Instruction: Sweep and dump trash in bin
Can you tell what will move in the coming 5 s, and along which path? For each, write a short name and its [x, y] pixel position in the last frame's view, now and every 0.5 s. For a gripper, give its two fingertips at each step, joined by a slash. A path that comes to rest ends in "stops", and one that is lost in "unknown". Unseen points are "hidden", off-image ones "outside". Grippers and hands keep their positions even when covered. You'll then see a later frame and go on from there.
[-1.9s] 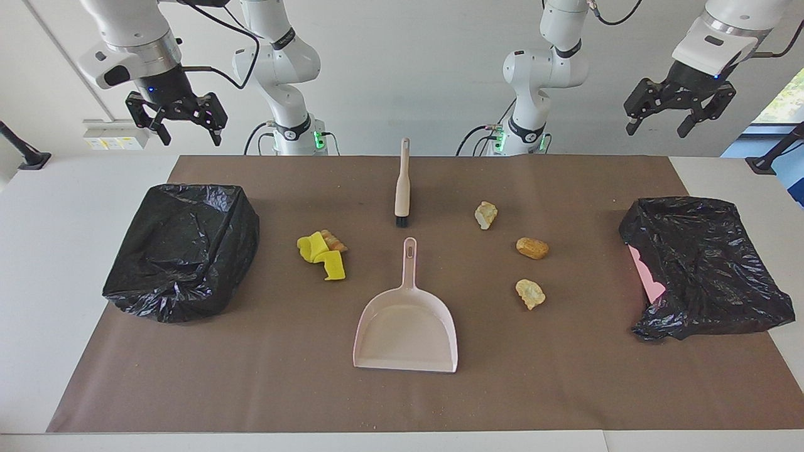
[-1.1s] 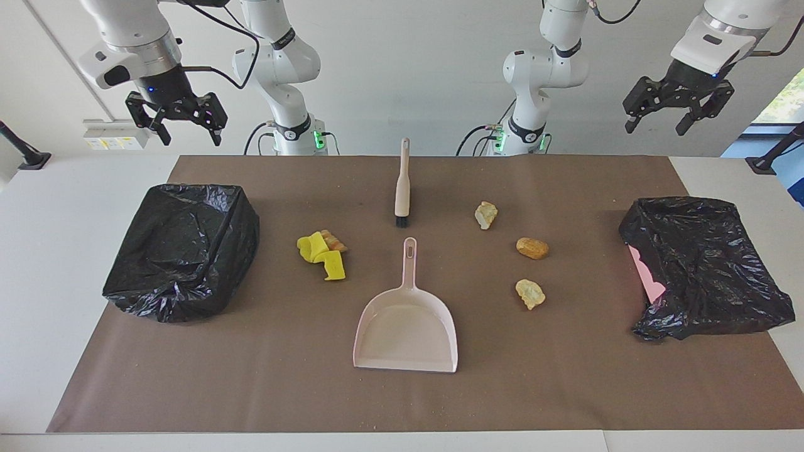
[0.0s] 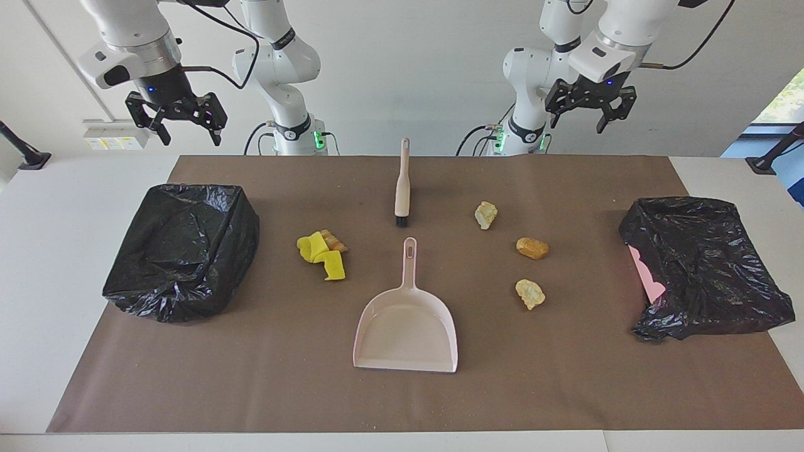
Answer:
beige hand brush: [403, 185] [403, 185] [403, 185] [403, 185] [403, 185] [403, 185] [403, 185] [403, 185] [401, 186] [434, 195] [514, 232]
left gripper: [167, 144]/[217, 144] [167, 144]/[217, 144] [167, 144]/[217, 144] [167, 144]/[217, 144] [167, 144]/[217, 144] [167, 144]/[217, 144] [167, 144]/[217, 144] [167, 144]/[217, 144] [167, 144]/[217, 144] [170, 144]/[222, 145] [255, 175]/[303, 176]
right gripper: [553, 128]/[599, 132] [473, 140]/[514, 143] [423, 146]/[459, 150] [399, 153]/[430, 157] [394, 154]/[422, 158] [393, 156]/[421, 158] [400, 156]/[415, 158] [397, 152]/[413, 155] [400, 153]/[411, 154] [426, 159]/[438, 160] [497, 191]/[508, 189]

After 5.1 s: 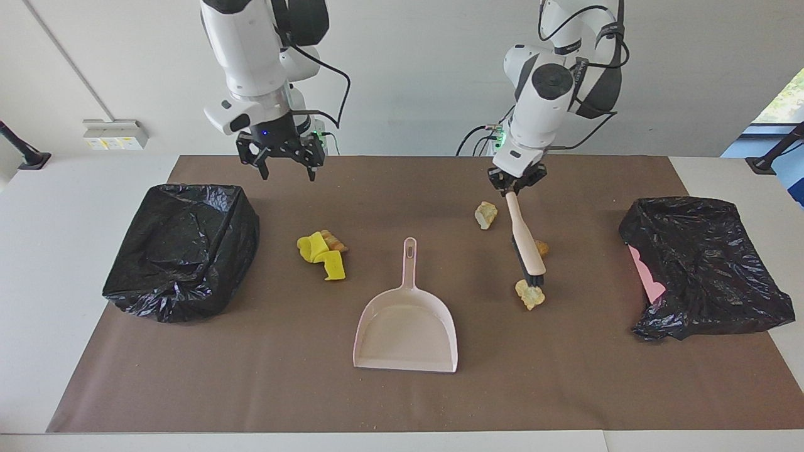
beige hand brush: [523, 236] [565, 263] [565, 290] [540, 274] [522, 255] [562, 231] [589, 221] [545, 228] [504, 232] [460, 219] [478, 202]
pink dustpan: [406, 319] [406, 319] [406, 319] [406, 319] [394, 318] [398, 313] [397, 253] [401, 242] [406, 237] stops
golden brown nugget: [533, 247] [533, 247] [533, 247] [533, 247] [533, 247] [533, 247] [532, 247] [513, 244] [489, 240] [442, 230] [435, 226]
yellowish bread chunk: [530, 294] [530, 294] [530, 294] [509, 276] [490, 261] [492, 261] [492, 261] [492, 261] [482, 261] [432, 247] [424, 244]
left gripper: [265, 178]/[313, 180] [319, 220]/[364, 221] [380, 259]/[419, 261] [390, 266]/[421, 268] [395, 265]/[410, 267] [375, 258]/[390, 256] [338, 228]/[347, 223] [346, 224]/[354, 219] stops
right gripper: [505, 195]/[516, 192] [546, 219]/[557, 216] [571, 247]/[582, 250] [562, 235]/[572, 241] [549, 219]/[559, 226] [579, 189]/[590, 194] [574, 181]/[586, 178] [536, 187]/[547, 186] [501, 193]/[513, 193] [465, 181]/[476, 184] [470, 162]/[482, 161]

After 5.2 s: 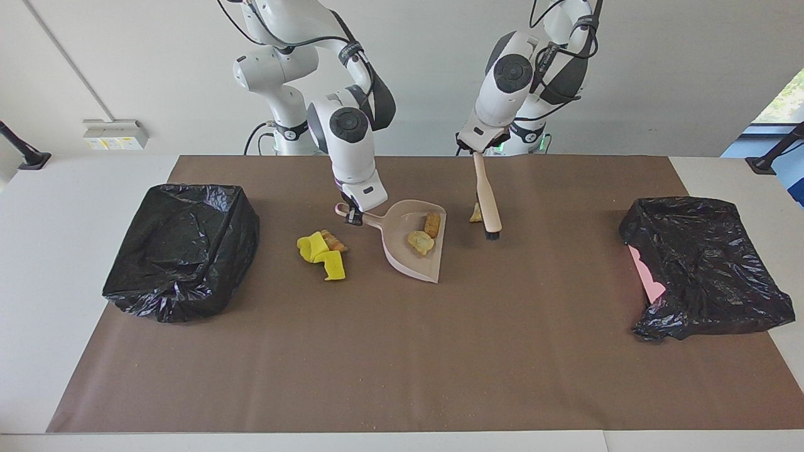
beige hand brush: [485, 195] [509, 188] [499, 199] [465, 223] [438, 226] [433, 227] [455, 206] [455, 190] [433, 173] [431, 171] [426, 172]
pink dustpan: [406, 237] [406, 237] [406, 237] [406, 237] [406, 237] [405, 237] [403, 239] [375, 241] [299, 228] [270, 218] [166, 206]
pale bread chunk: [484, 212] [484, 212] [479, 215] [450, 233] [423, 242] [421, 242] [419, 242] [390, 245] [315, 235] [287, 226] [200, 216]
golden brown nugget: [432, 225] [432, 225] [432, 225] [428, 223] [414, 221] [411, 222] [410, 224] [385, 225] [316, 211] [289, 201] [203, 194]
yellowish bread chunk: [421, 242] [421, 242] [421, 242] [418, 243] [405, 249] [403, 250] [399, 251] [368, 253] [282, 239] [253, 228] [166, 221]
left gripper: [352, 225]/[358, 217] [352, 225]/[358, 217] [352, 225]/[358, 217] [352, 225]/[358, 217] [352, 225]/[358, 217] [351, 225]/[357, 217] [348, 226]/[354, 218] [316, 219]/[324, 213] [230, 185]/[246, 179] [204, 174]/[219, 168] [103, 165]/[116, 157]
right gripper: [472, 154]/[484, 152] [476, 160]/[485, 155] [464, 174]/[473, 169] [436, 192]/[446, 187] [419, 189]/[431, 187] [416, 189]/[427, 188] [441, 165]/[452, 164] [441, 152]/[452, 151] [421, 141]/[431, 139] [419, 138]/[430, 137] [414, 142]/[425, 140]

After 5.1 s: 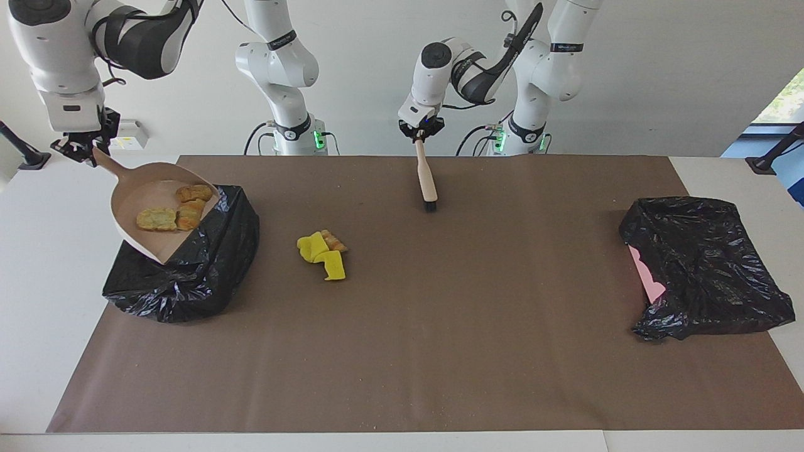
pink dustpan: [155, 205] [142, 203] [129, 198] [155, 199] [246, 210] [326, 242] [394, 276] [436, 295] [446, 298] stops
pale bread chunk: [191, 215] [214, 229] [215, 229] [215, 229] hidden [215, 229] stops
golden brown nugget: [193, 193] [207, 203] [204, 209] [203, 210] hidden [203, 210] stops
yellowish bread chunk: [157, 220] [192, 246] stops
left gripper: [92, 164]/[106, 156] [77, 171]/[88, 159] [64, 163]/[76, 152] [96, 156]/[108, 147] [202, 152]/[218, 147] [297, 184]/[313, 181] [379, 219]/[394, 219] [424, 241]/[439, 241] [427, 246]/[447, 245] [404, 240]/[439, 238] [389, 206]/[429, 204]
right gripper: [413, 142]/[425, 141] [411, 143]/[427, 142] [424, 169]/[456, 168] [460, 172]/[498, 173] [562, 163]/[611, 166] [616, 144]/[667, 147] [626, 141]/[677, 145] [628, 141]/[678, 145] [627, 141]/[679, 145] [621, 134]/[673, 138] [619, 132]/[670, 136]

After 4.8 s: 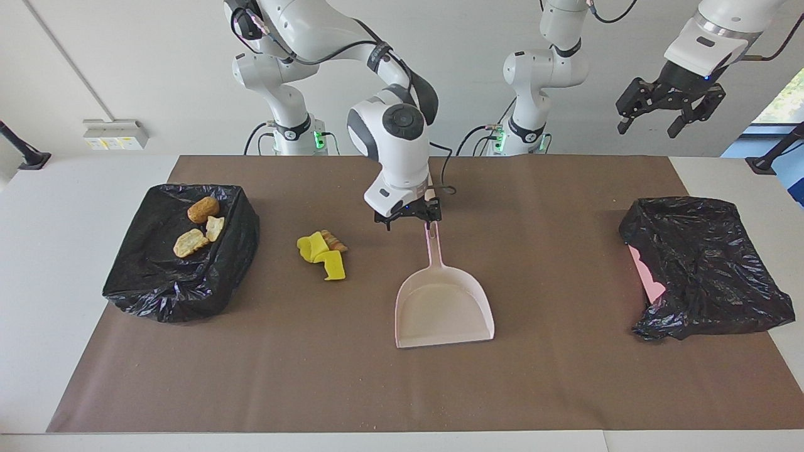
beige hand brush: [425, 172] [425, 172] [425, 172] [425, 172] [425, 172] [425, 172] [422, 172] [356, 178] [298, 211] [278, 230] [289, 233]
pink dustpan: [443, 298] [443, 298] [443, 298] [443, 298] [443, 298] [443, 298] [443, 298] [444, 293] [445, 281] [448, 273] [447, 261]
left gripper: [388, 230]/[428, 227] [392, 157]/[430, 154] [401, 144]/[432, 141] [404, 149]/[434, 145] [404, 148]/[435, 145] [413, 148]/[426, 147] [412, 147]/[422, 146] [349, 146]/[360, 144] [290, 176]/[302, 175] [269, 195]/[280, 193] [281, 198]/[292, 197]
right gripper: [621, 133]/[672, 137] [616, 131]/[665, 135] [525, 190]/[571, 196] [497, 206]/[543, 211] [446, 234]/[489, 238] [424, 253]/[462, 254] [428, 257]/[453, 257] [446, 253]/[461, 256] [469, 244]/[483, 250] [480, 238]/[492, 246] [478, 229]/[488, 237]

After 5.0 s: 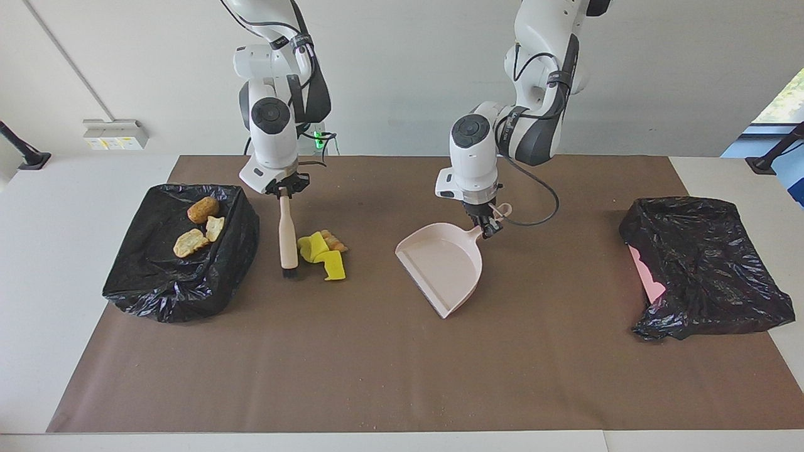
beige hand brush: [286, 234] [348, 222] [362, 219] [369, 220] [337, 236] [361, 233] [386, 205] [363, 209] [375, 192] [390, 191] [395, 194]
pink dustpan: [447, 261] [432, 244] [432, 242] [432, 239] [432, 235] [436, 226] [441, 226] [451, 231] [538, 236] [631, 230] [701, 207]
yellow sponge piece: [333, 265] [361, 265] [370, 265] [384, 266] [385, 266] [398, 262] [429, 253] [437, 259] [536, 268] [642, 261] [717, 236]
yellow sponge piece: [318, 245] [368, 232] [389, 236] [424, 242] [427, 239] [430, 228] [435, 227] [444, 233] [532, 237] [628, 230] [700, 206]
yellow sponge piece: [308, 250] [359, 236] [377, 235] [404, 233] [405, 230] [410, 221] [416, 220] [423, 225] [504, 230] [596, 224] [667, 202]
brown pastry piece: [332, 241] [382, 235] [397, 230] [422, 223] [424, 219] [428, 210] [432, 209] [441, 213] [520, 217] [605, 211] [670, 191]
left gripper: [279, 198]/[290, 197] [338, 188]/[349, 186] [351, 182]/[362, 179] [356, 179]/[367, 175] [321, 201]/[332, 197] [340, 200]/[351, 195] [363, 171]/[374, 166] [343, 172]/[354, 168] [369, 155]/[380, 154] [386, 157]/[397, 157] [389, 162]/[400, 162]
right gripper: [479, 230]/[489, 237] [467, 220]/[475, 227] [467, 219]/[474, 227] [466, 217]/[474, 226] [467, 211]/[475, 218] [469, 200]/[477, 208] [475, 198]/[482, 206] [486, 205]/[494, 213] [574, 202]/[586, 210] [662, 192]/[678, 198] [733, 172]/[749, 181]

